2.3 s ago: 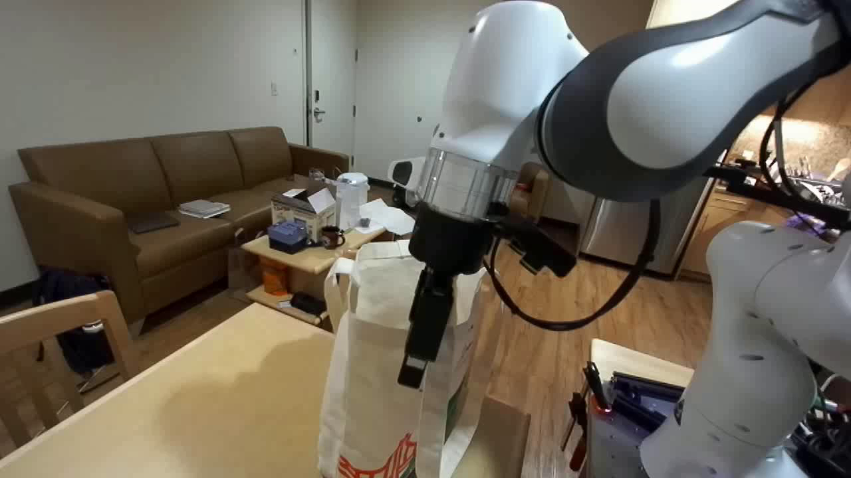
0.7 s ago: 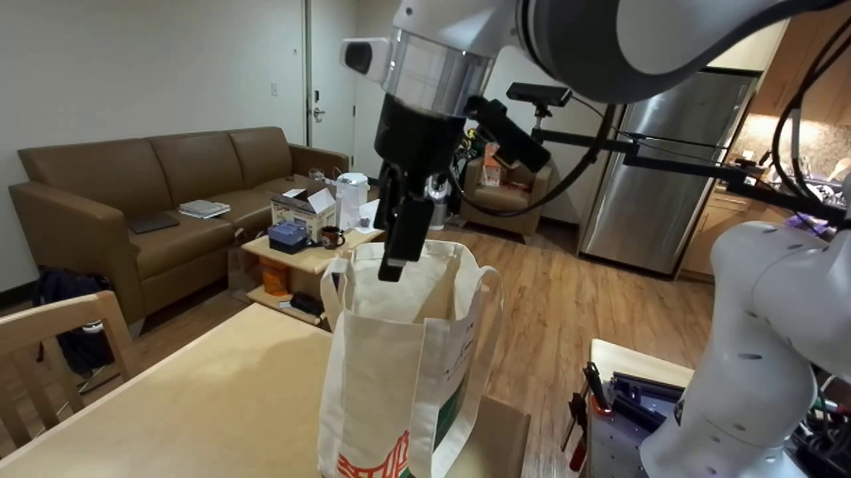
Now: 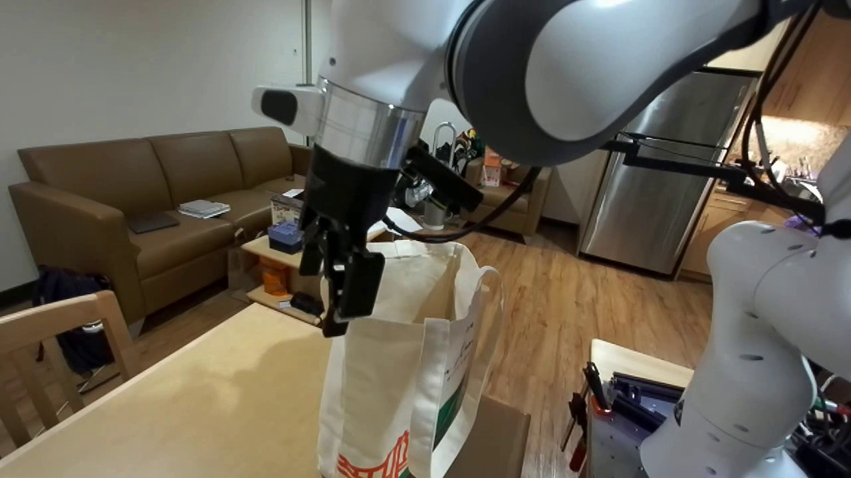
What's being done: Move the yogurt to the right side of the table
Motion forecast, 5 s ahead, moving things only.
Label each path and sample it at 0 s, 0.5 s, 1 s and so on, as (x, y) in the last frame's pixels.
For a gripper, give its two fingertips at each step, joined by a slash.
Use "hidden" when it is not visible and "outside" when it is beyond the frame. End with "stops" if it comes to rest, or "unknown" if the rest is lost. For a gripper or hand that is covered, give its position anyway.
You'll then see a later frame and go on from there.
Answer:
gripper: (310, 276)/(332, 330) (244, 300)/(289, 353) (166, 424)/(236, 470) outside outside outside outside outside outside outside (199, 431)/(259, 450)

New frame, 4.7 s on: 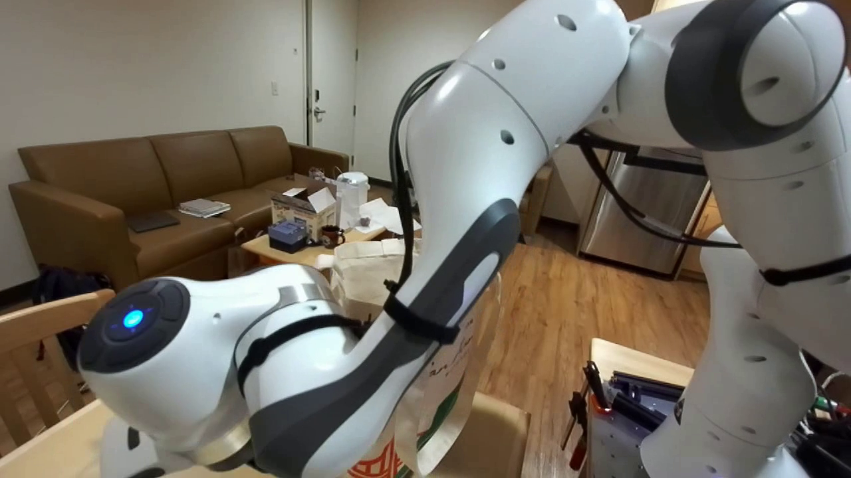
gripper: (230, 450)/(288, 472) (190, 442)/(253, 456) (202, 458)/(268, 462) outside outside outside outside outside outside outside outside

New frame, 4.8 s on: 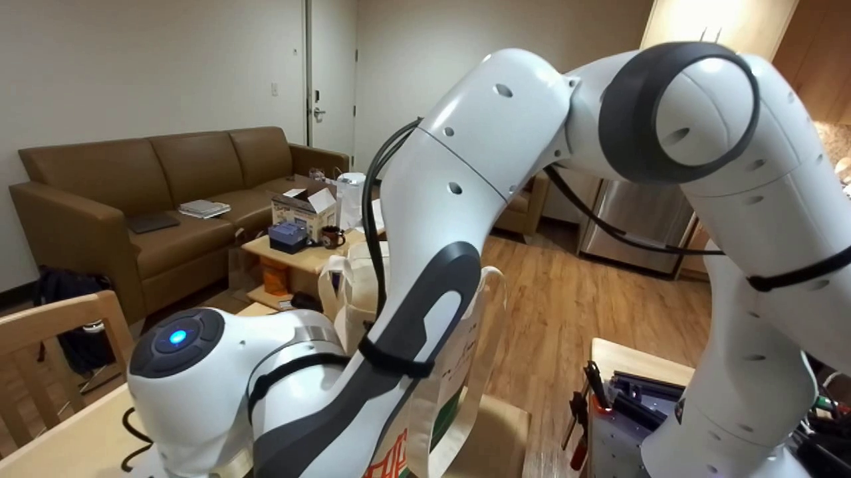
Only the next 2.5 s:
yogurt cup: hidden hidden (273, 431) (281, 402) (283, 392) (283, 392)
gripper: outside (223, 465)/(284, 454) (247, 431)/(302, 422) (254, 386)/(304, 382) (241, 407)/(296, 402) (221, 402)/(283, 396)

